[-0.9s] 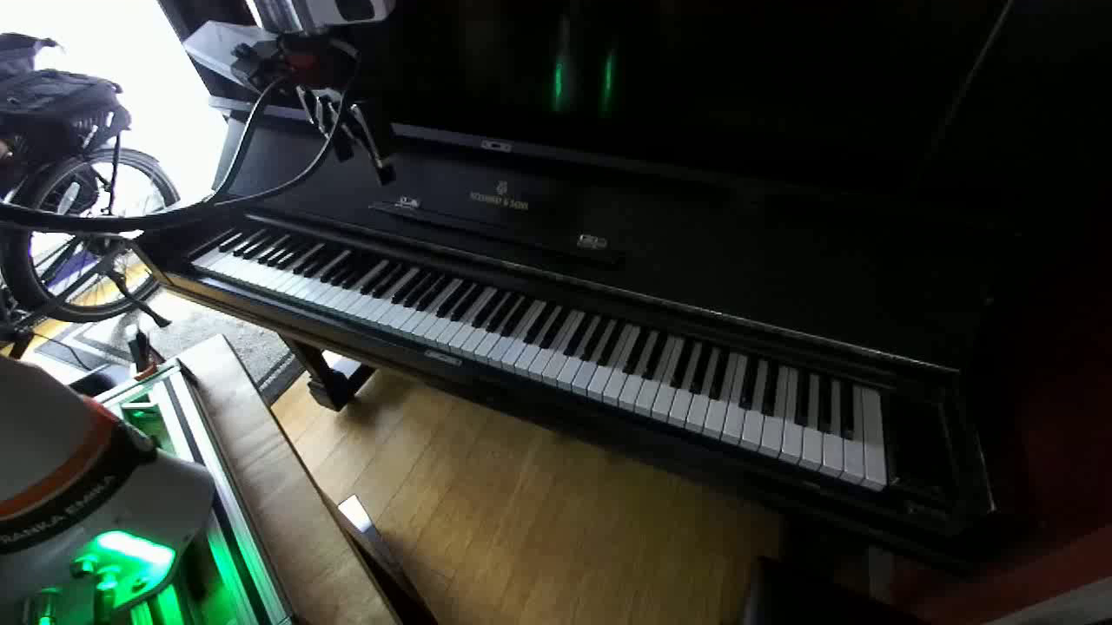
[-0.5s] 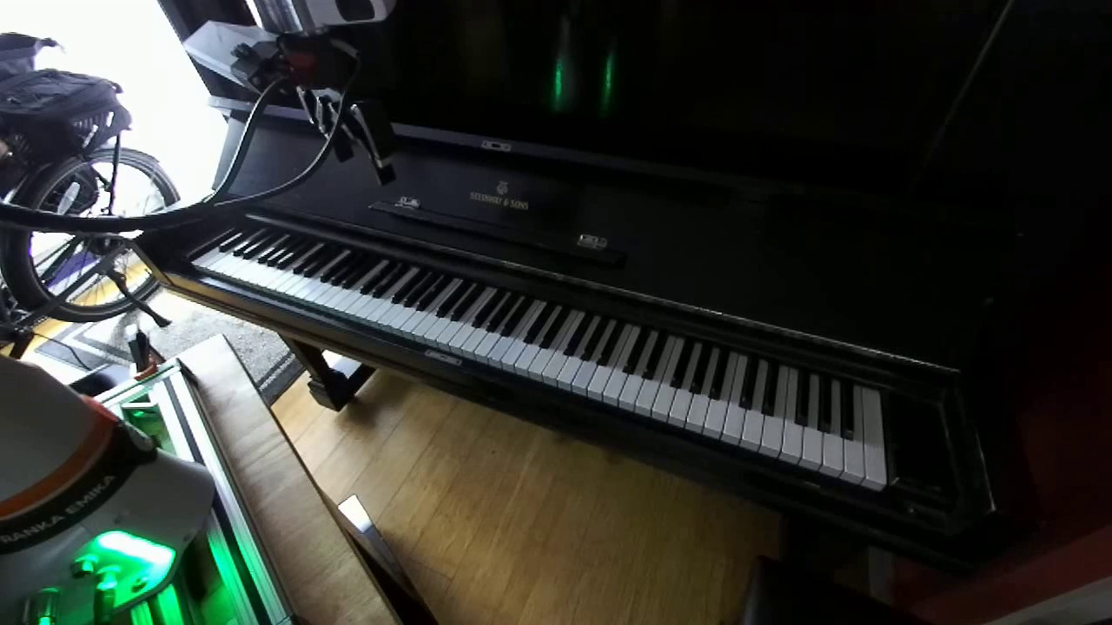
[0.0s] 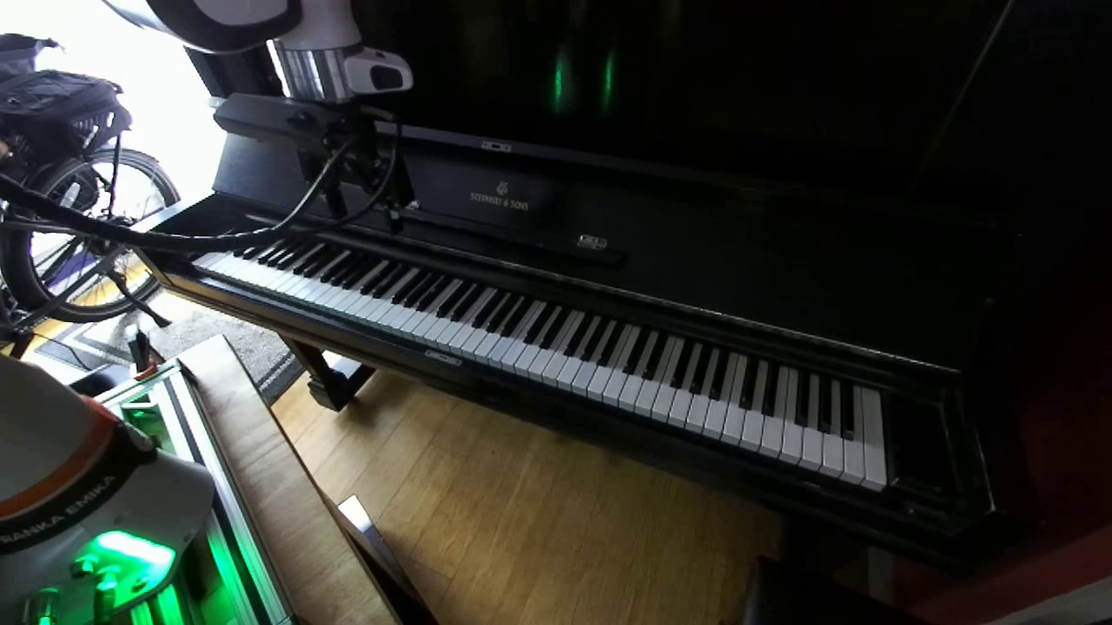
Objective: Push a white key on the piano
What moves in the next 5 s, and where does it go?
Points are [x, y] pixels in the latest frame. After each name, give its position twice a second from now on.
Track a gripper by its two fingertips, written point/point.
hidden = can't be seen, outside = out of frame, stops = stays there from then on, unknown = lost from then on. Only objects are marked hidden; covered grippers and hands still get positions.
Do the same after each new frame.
gripper: [397, 231]/[345, 218] [402, 296]/[343, 290] [405, 300]/[345, 295] [438, 304]/[387, 300] [448, 320]/[431, 319] [449, 326]/[449, 325] [456, 328]/[456, 328] [462, 332]/[461, 332] stops

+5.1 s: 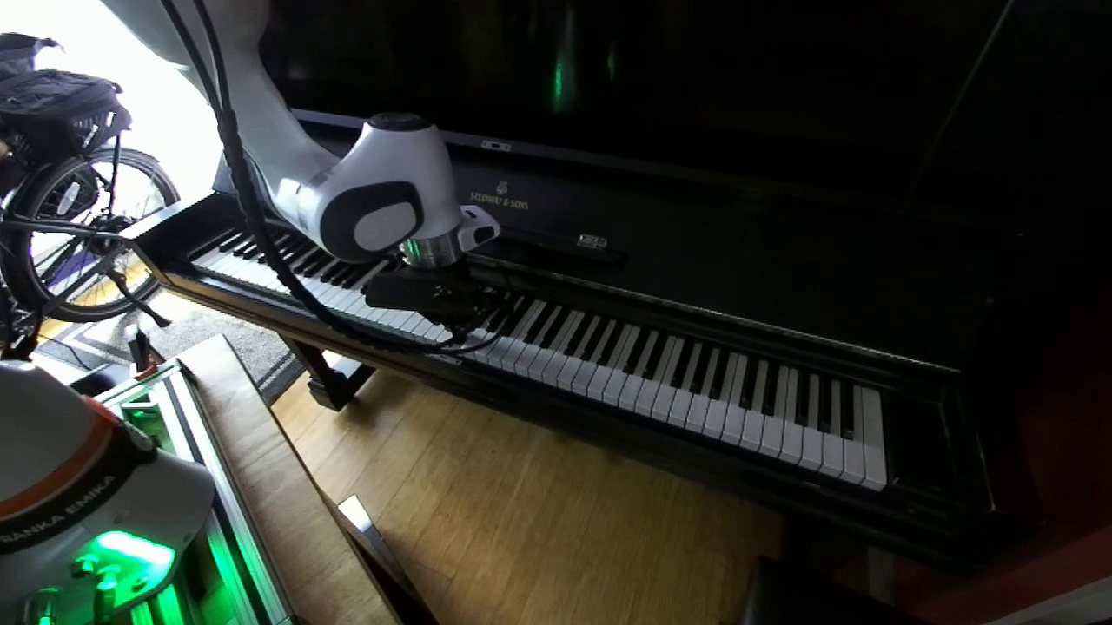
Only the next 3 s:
gripper: [462, 340]/[462, 340] [466, 335]/[465, 335] [479, 320]/[466, 320] [495, 304]/[454, 305] [503, 288]/[451, 290] [489, 262]/[437, 266] [472, 234]/[422, 239]

